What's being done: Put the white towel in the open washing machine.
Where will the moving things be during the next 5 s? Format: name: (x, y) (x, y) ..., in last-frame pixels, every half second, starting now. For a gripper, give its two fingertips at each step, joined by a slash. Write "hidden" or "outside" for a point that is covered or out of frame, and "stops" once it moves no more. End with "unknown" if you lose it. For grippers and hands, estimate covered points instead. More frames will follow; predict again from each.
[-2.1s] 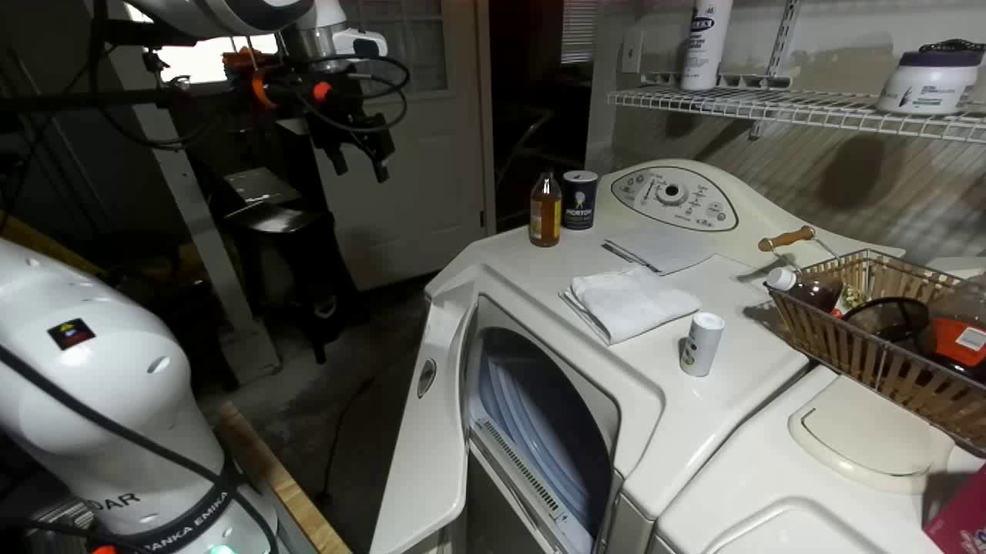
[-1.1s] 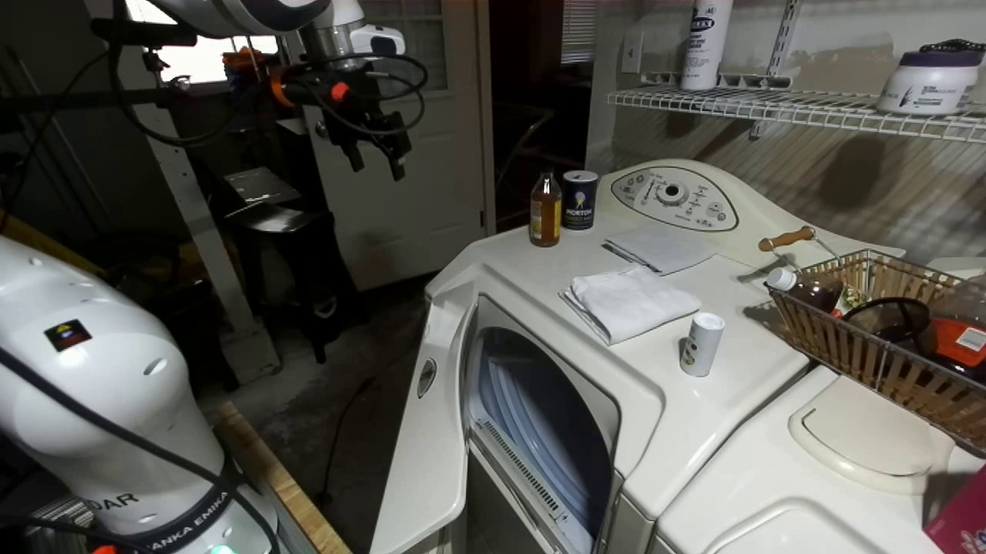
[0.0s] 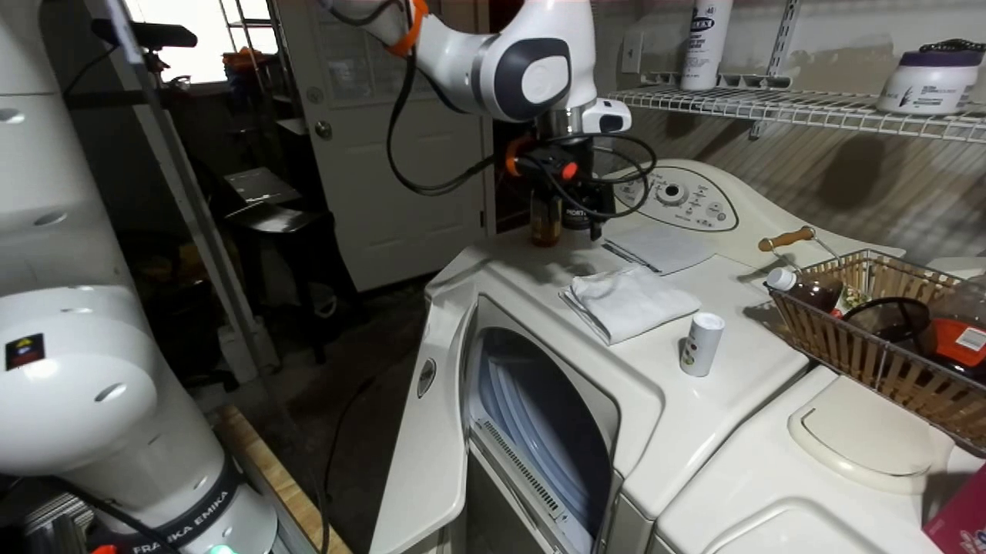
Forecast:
gripper: (595, 238)/(557, 224) (630, 276)/(592, 260) (627, 293)/(591, 274) (625, 301)/(590, 283) (621, 309)/(598, 296) (611, 307)/(607, 305) (608, 309)/(607, 308) (617, 301)/(601, 293) (631, 296)/(597, 282) (624, 311)/(594, 297) (615, 307)/(602, 301)

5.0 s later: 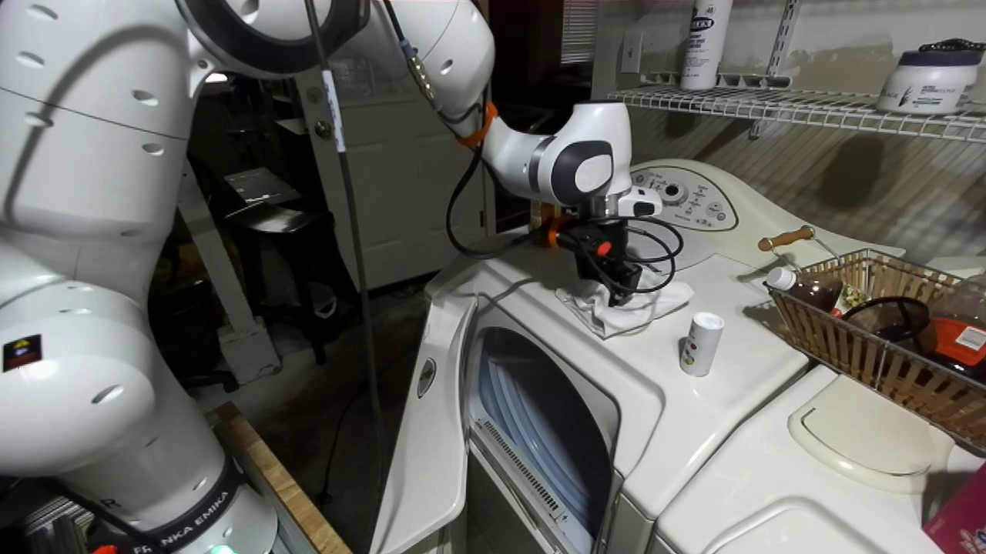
white towel: (624, 302) (611, 302) (596, 298) (572, 302) (546, 351) (525, 422) (524, 456) (532, 464) (532, 465) (534, 472) (534, 480)
gripper: (615, 307)/(602, 301) (606, 307)/(605, 307) (585, 290)/(584, 289) (560, 293)/(559, 293) (534, 351)/(534, 350) (509, 391)/(509, 390) (523, 404)/(523, 404) (540, 400)/(540, 400) (539, 400)/(539, 400) (546, 409)/(546, 409) (547, 411)/(547, 411)

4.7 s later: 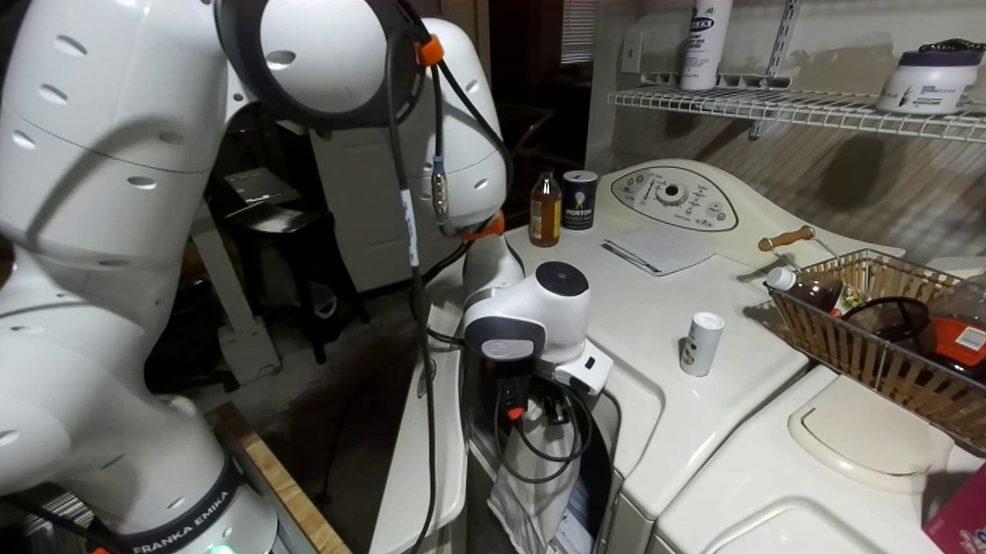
white towel: (535, 477) (533, 483) (532, 486) (532, 490) (532, 500) hidden hidden hidden hidden hidden hidden
gripper: (548, 416)/(548, 416) (546, 404)/(546, 404) (542, 409)/(542, 409) (534, 408)/(534, 408) (534, 408)/(534, 408) (554, 398)/(554, 398) (558, 385)/(558, 385) (552, 381)/(553, 378) (543, 389)/(547, 365) (548, 409)/(551, 370) (551, 429)/(554, 387)

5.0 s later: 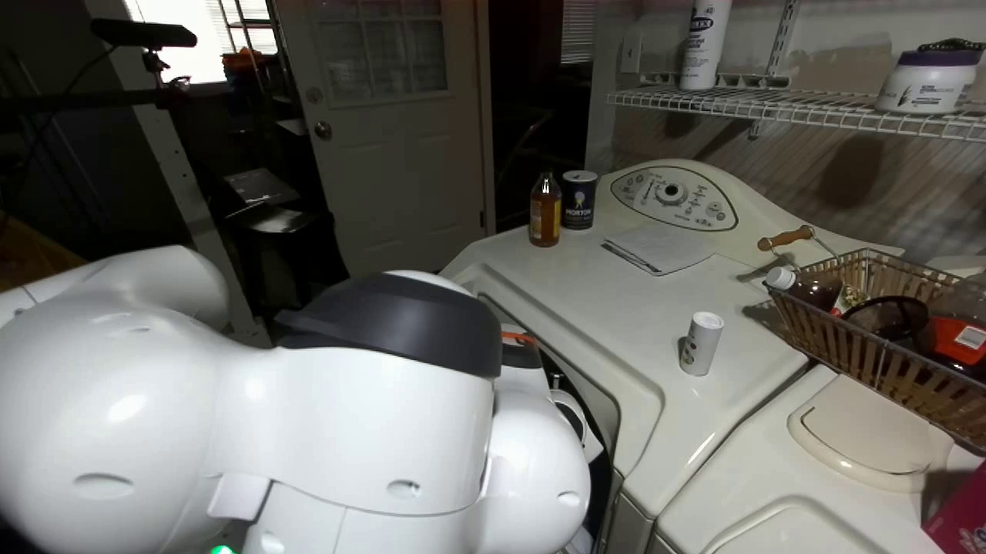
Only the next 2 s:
gripper: (551, 429)/(554, 387) (551, 443)/(551, 396) (528, 451)/(525, 402) (535, 434)/(523, 385) (538, 405)/(516, 363)

